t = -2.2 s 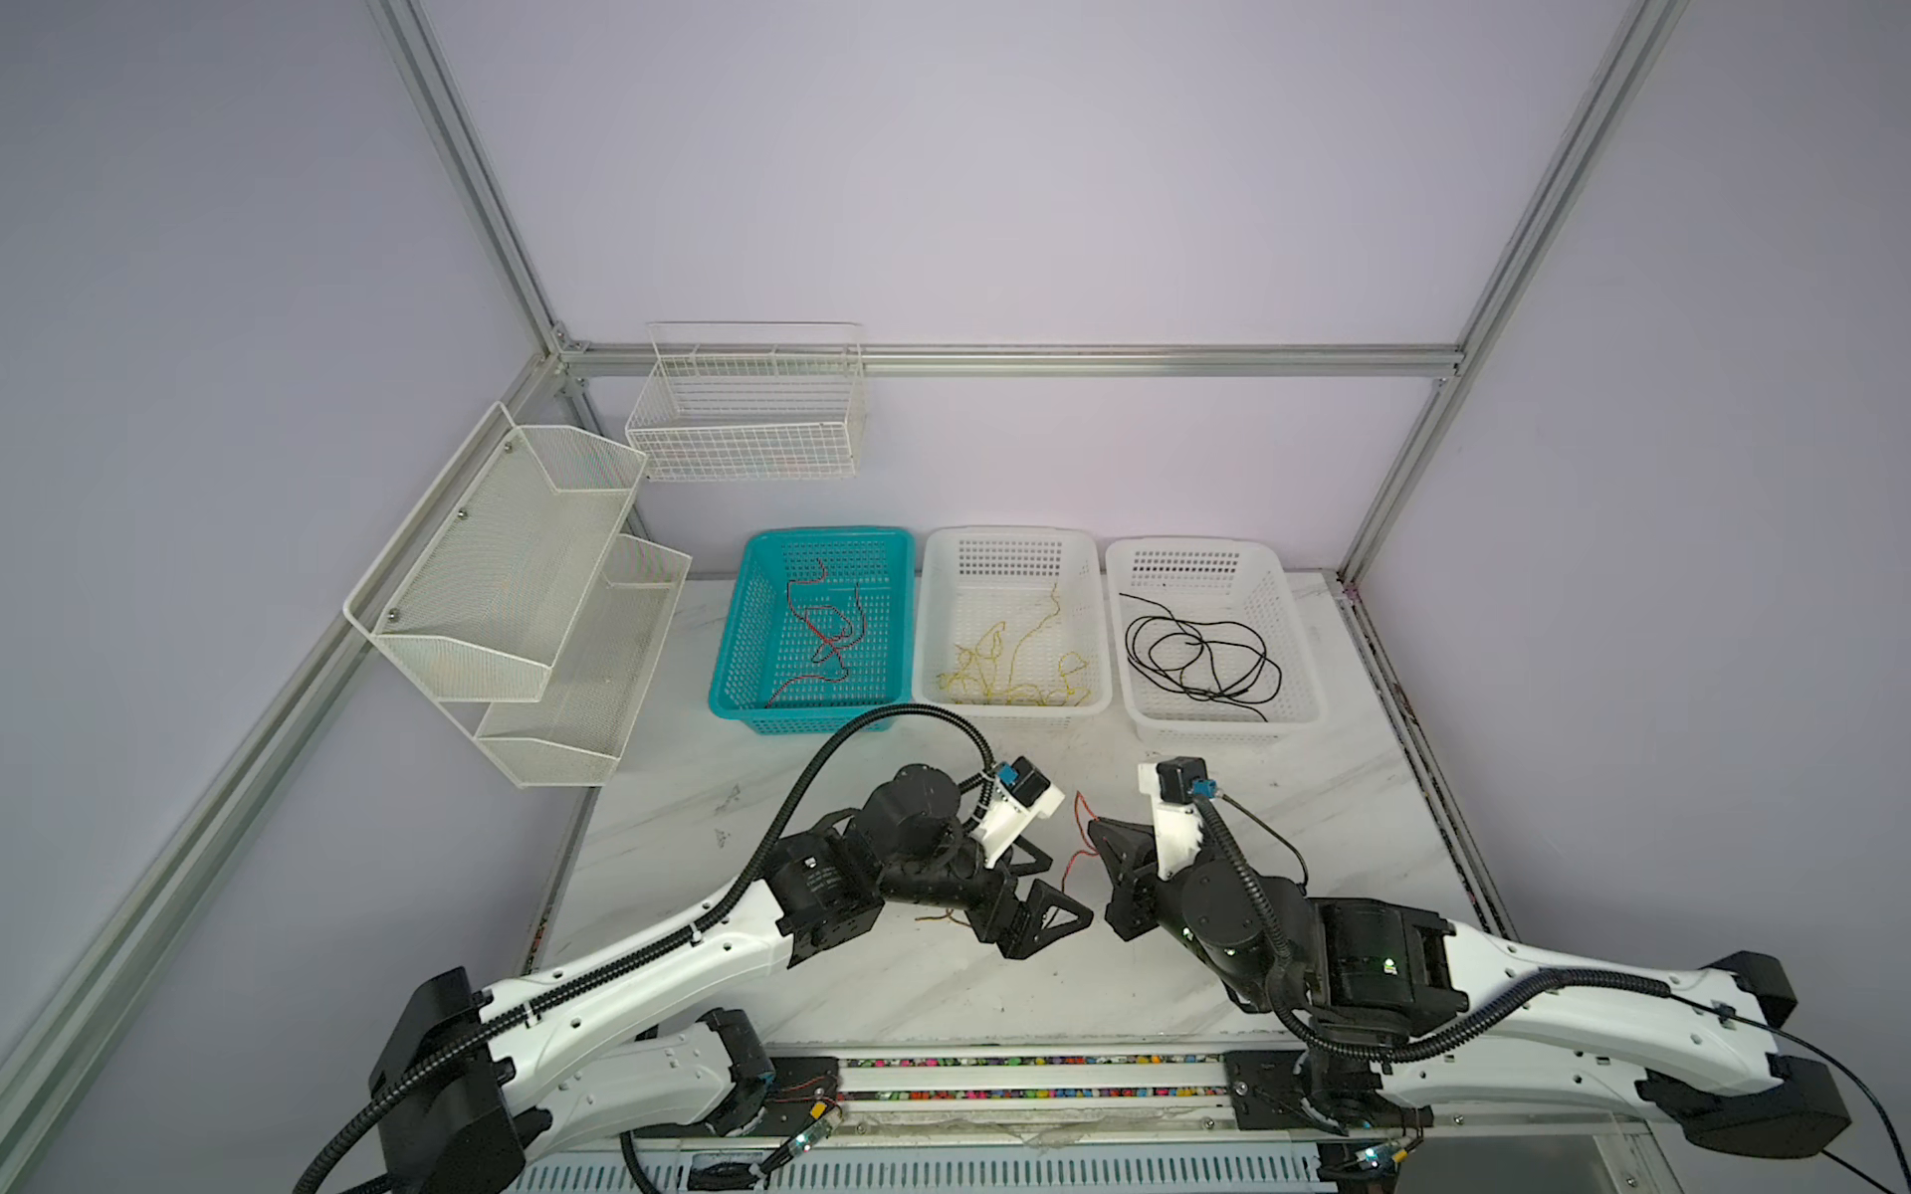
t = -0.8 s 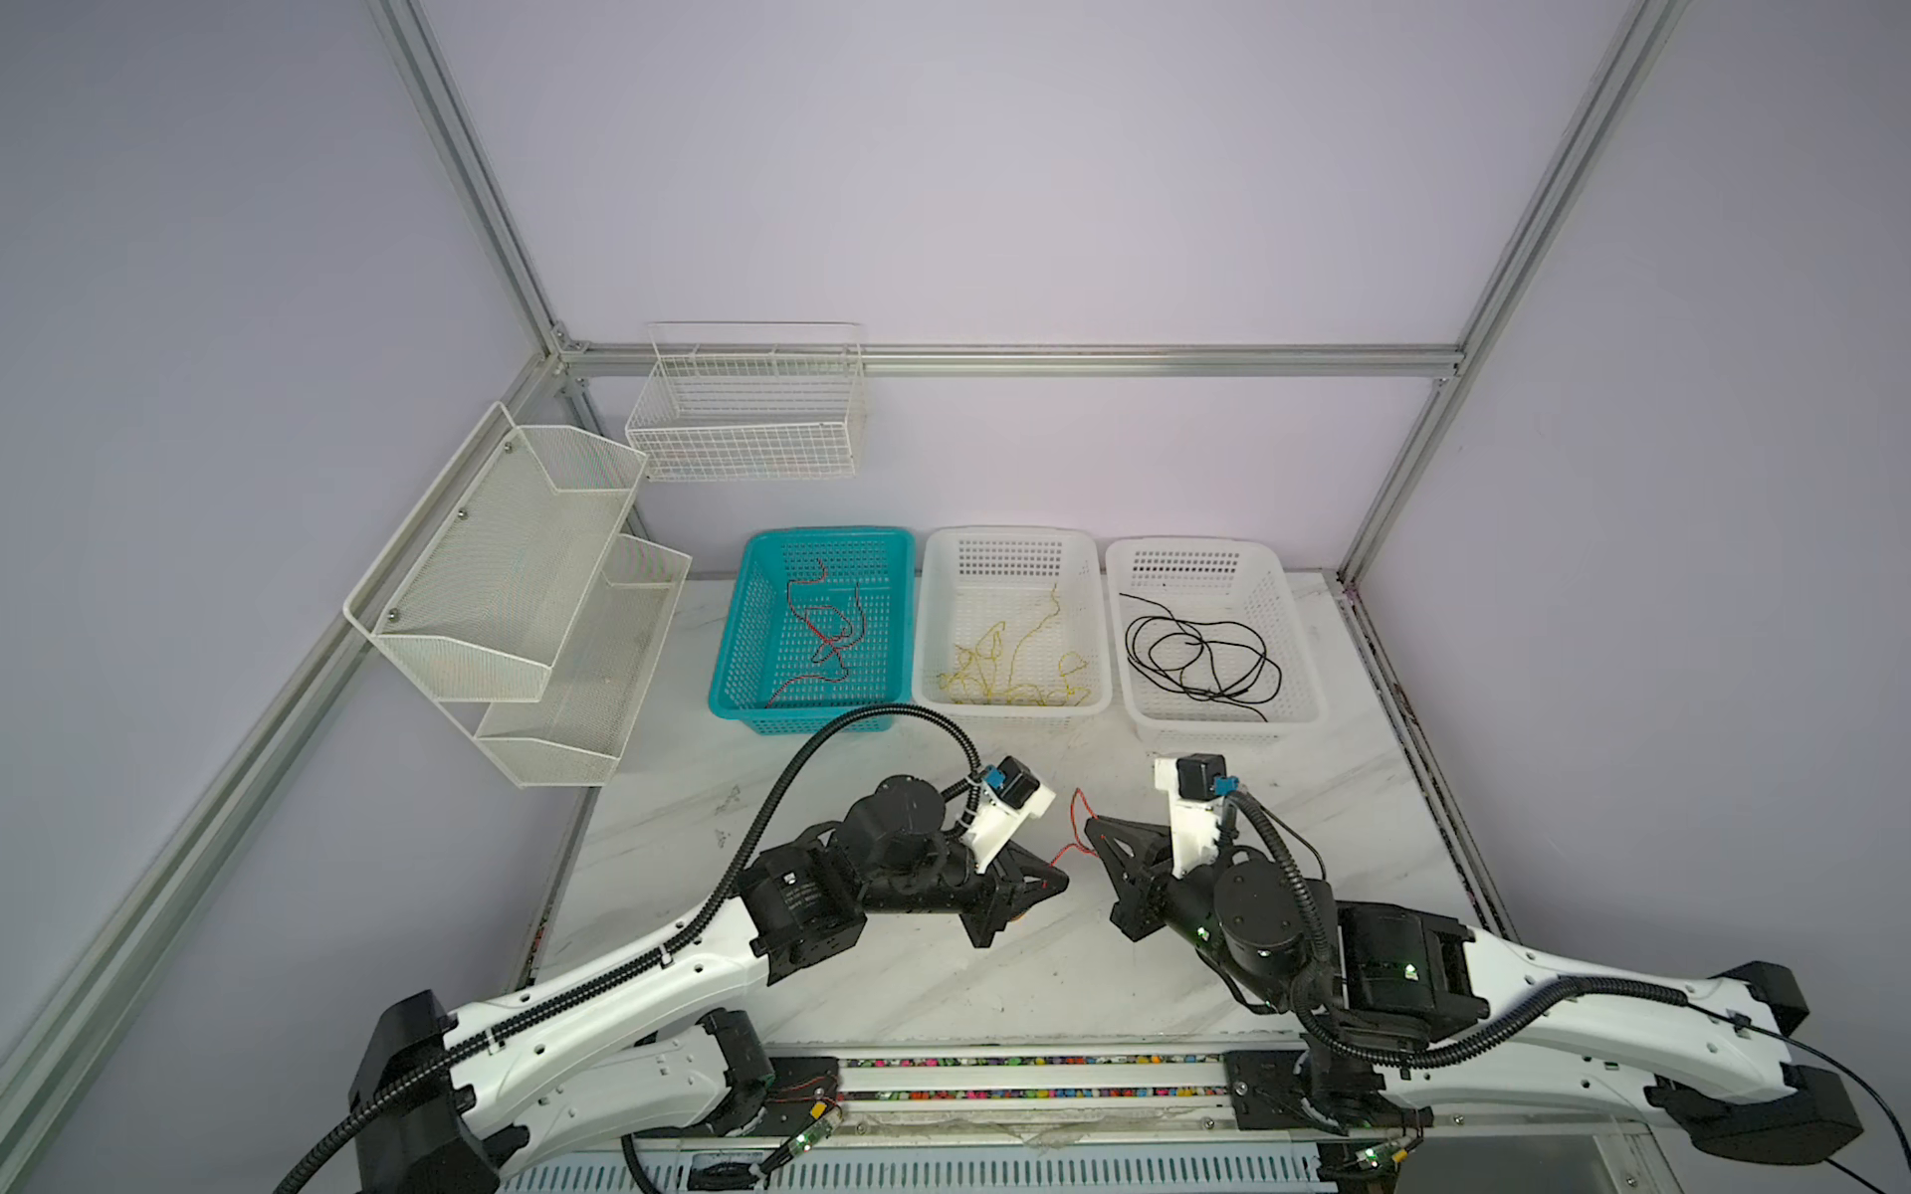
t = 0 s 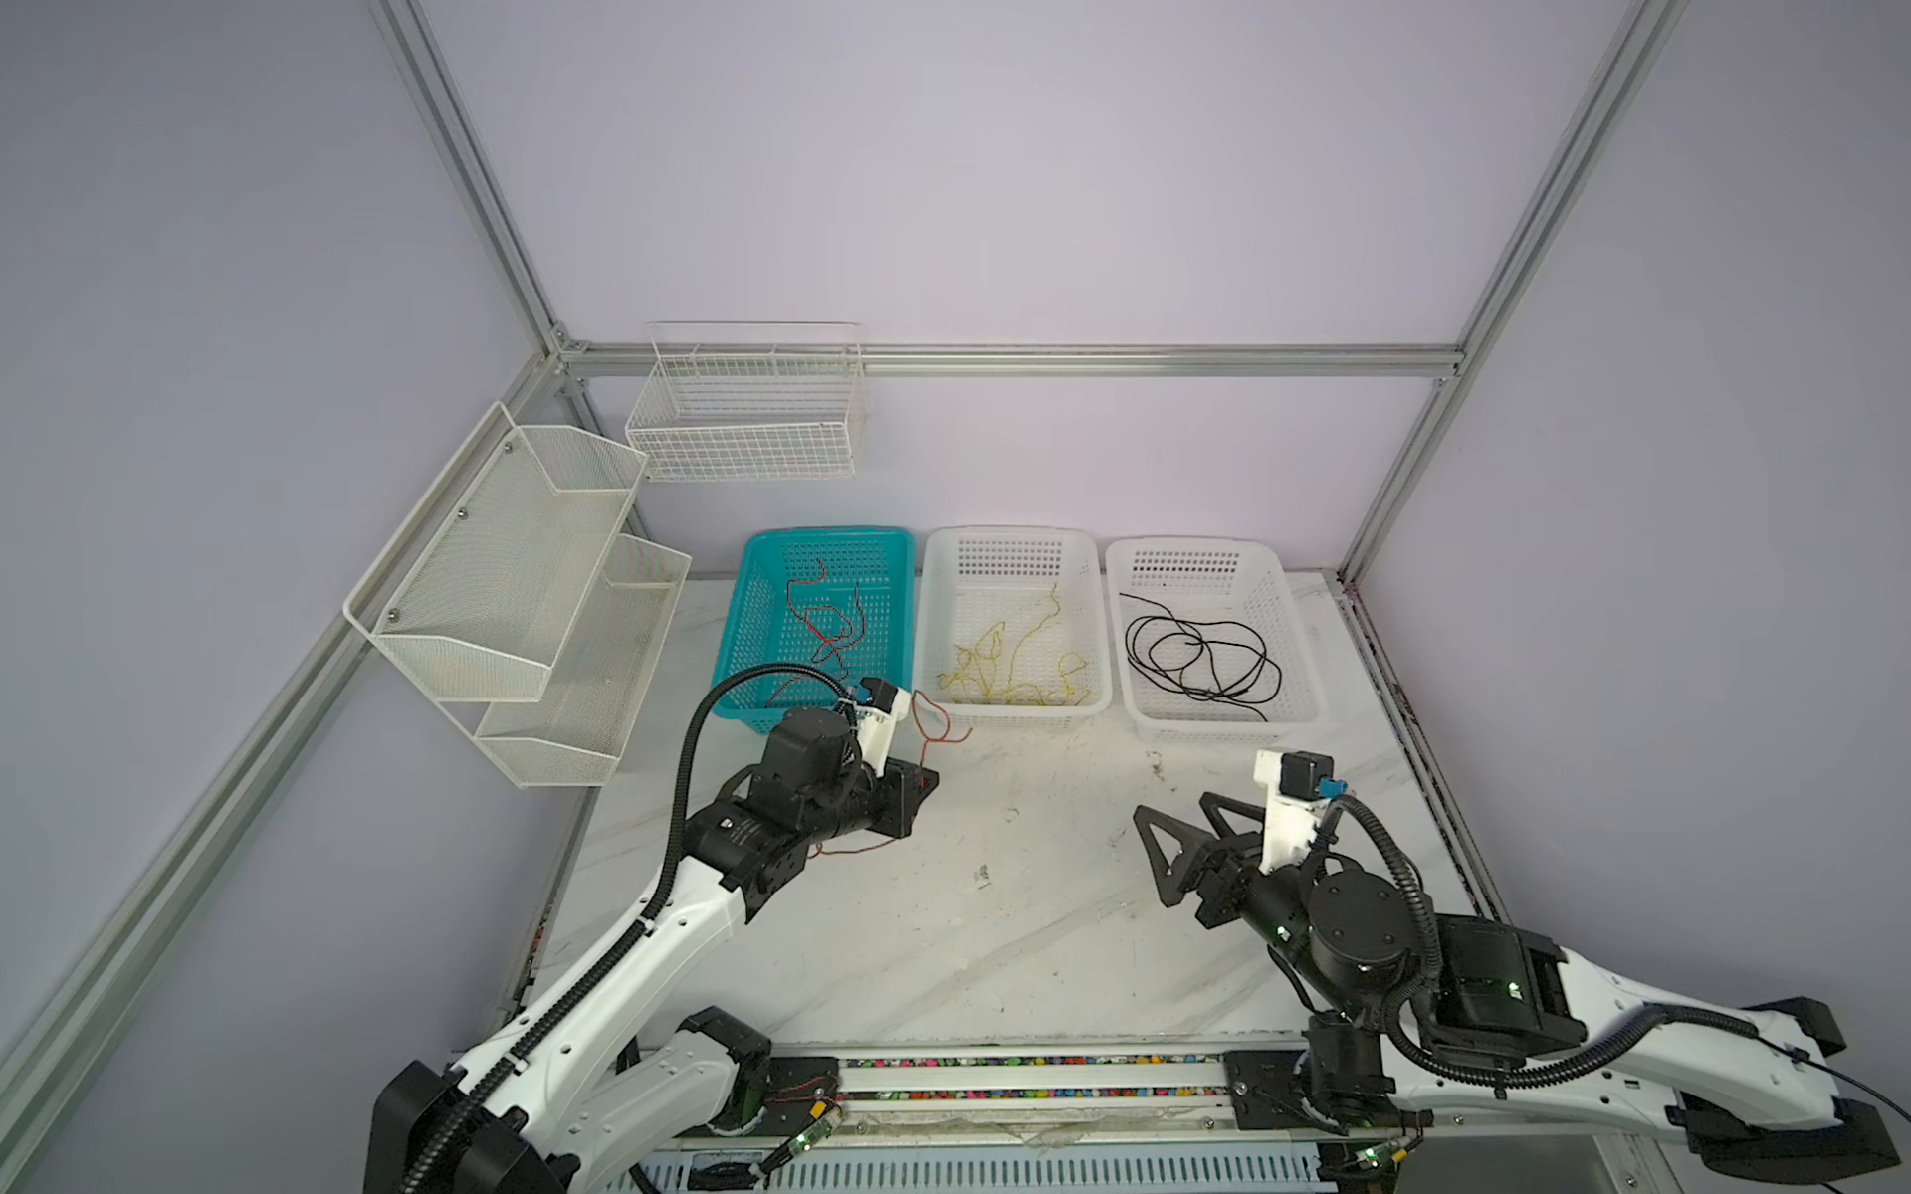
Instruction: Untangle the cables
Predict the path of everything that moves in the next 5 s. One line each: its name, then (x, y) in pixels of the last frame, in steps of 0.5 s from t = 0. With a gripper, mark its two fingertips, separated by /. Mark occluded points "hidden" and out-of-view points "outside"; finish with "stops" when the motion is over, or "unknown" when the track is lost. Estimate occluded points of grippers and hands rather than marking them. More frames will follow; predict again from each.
thin red cable: (902, 770) (848, 707) (821, 668) (816, 655) (811, 649) (813, 642) (817, 641) (819, 645) (821, 649) stops
robot's left gripper: (934, 778)/(936, 778) (871, 707)/(873, 707) (834, 670)/(836, 669) (824, 661)/(827, 661) (820, 658)/(823, 657) (827, 606)/(829, 605) (836, 614)/(838, 613) (839, 618)/(841, 617) (844, 629)/(846, 629) (840, 633)/(851, 632) (826, 619)/(864, 614)
robot's right gripper: (1134, 813)/(1198, 800) (1173, 780)/(1253, 780) (1111, 797)/(1203, 774) (1159, 776)/(1252, 758) (1148, 788)/(1239, 766) stops

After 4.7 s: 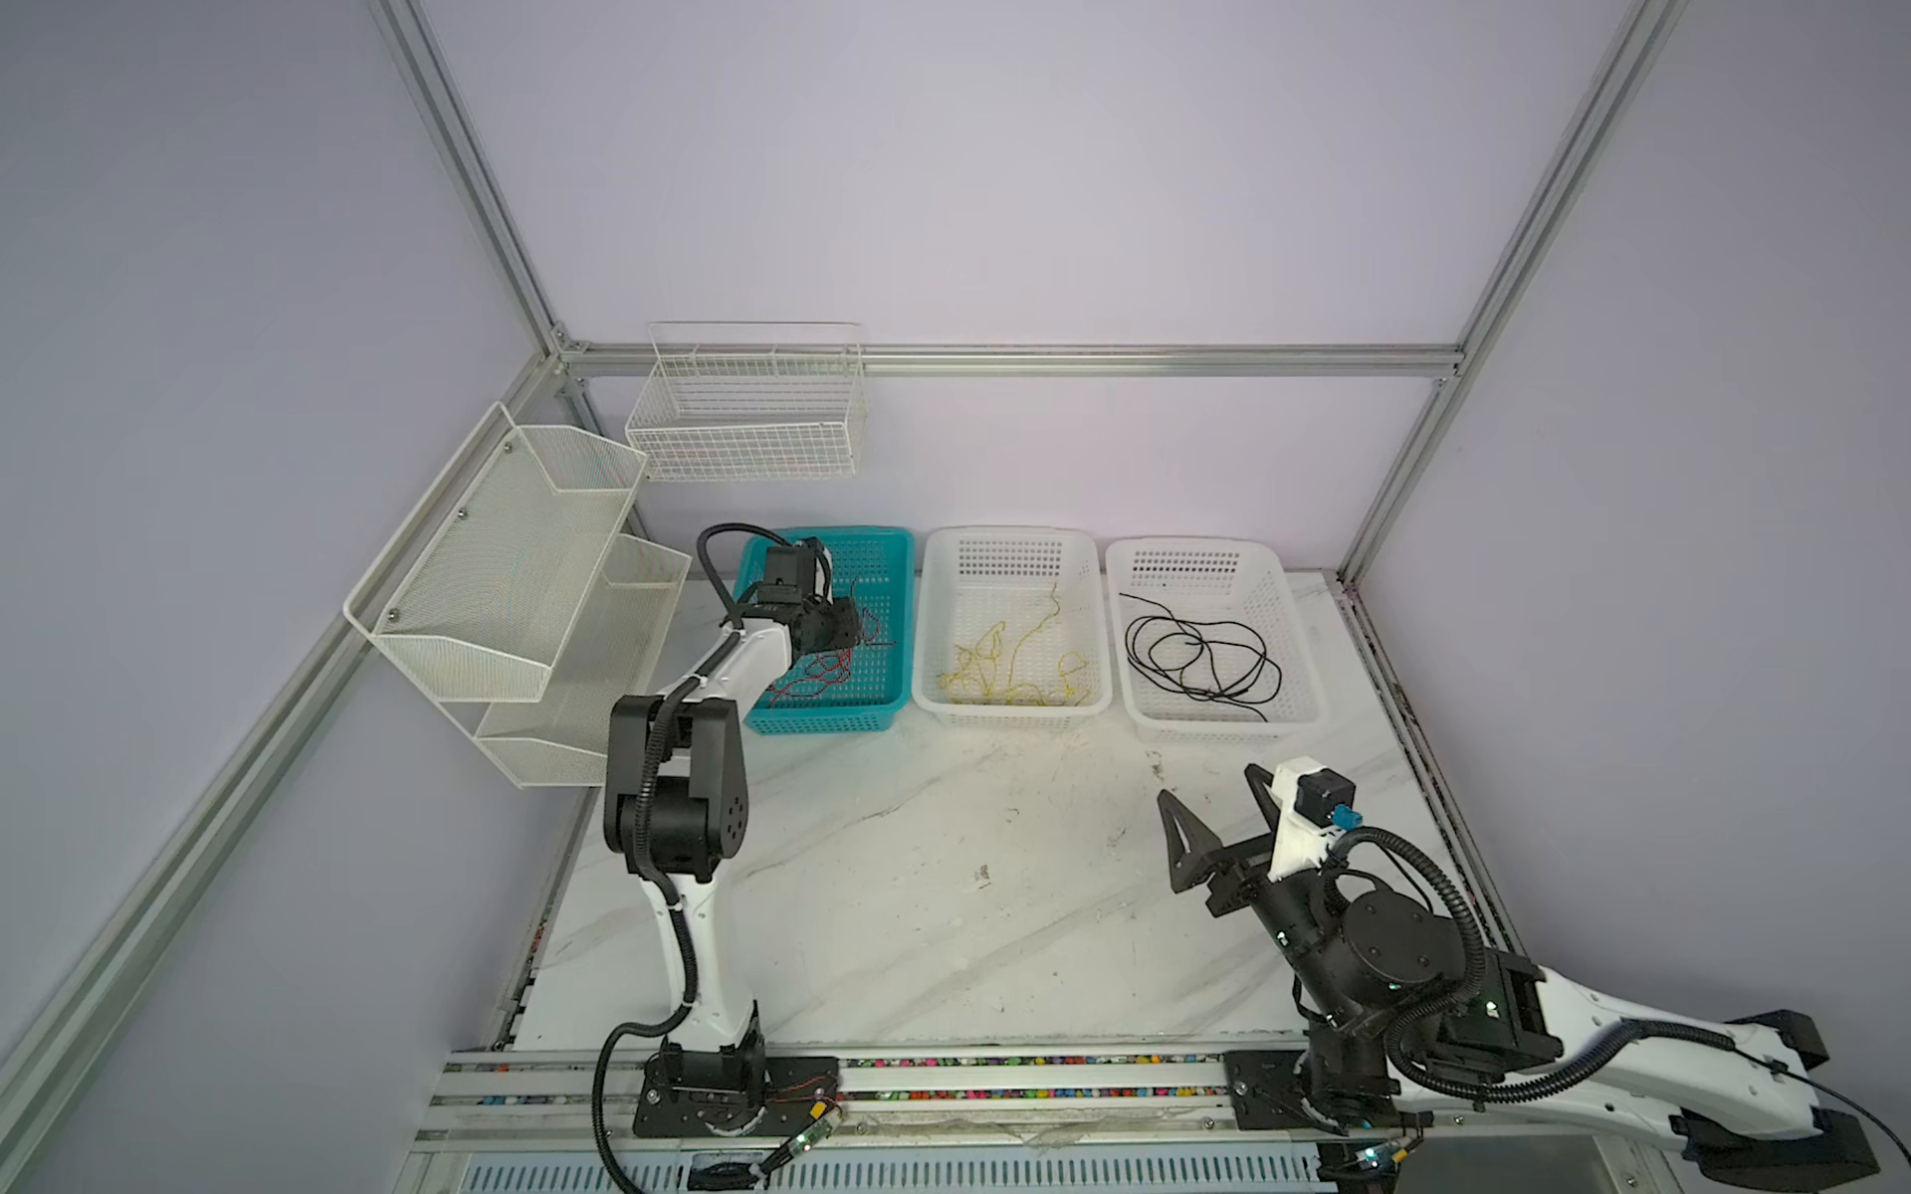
robot's left gripper: (837, 624)/(854, 622) (817, 598)/(868, 589) (781, 572)/(854, 558) (789, 636)/(871, 627) (750, 735)/(836, 726) (748, 755)/(834, 745) (750, 758)/(837, 750) (751, 759)/(838, 755) (750, 761)/(837, 757) (739, 775)/(825, 767) (696, 758)/(775, 741)
robot's right gripper: (1157, 795)/(1241, 770) (1159, 794)/(1242, 768) (1157, 795)/(1240, 770) (1169, 789)/(1251, 768) (1176, 784)/(1257, 769) (1155, 763)/(1243, 768) (1219, 664)/(1300, 688) (1220, 661)/(1296, 684) (1231, 667)/(1303, 686) stops

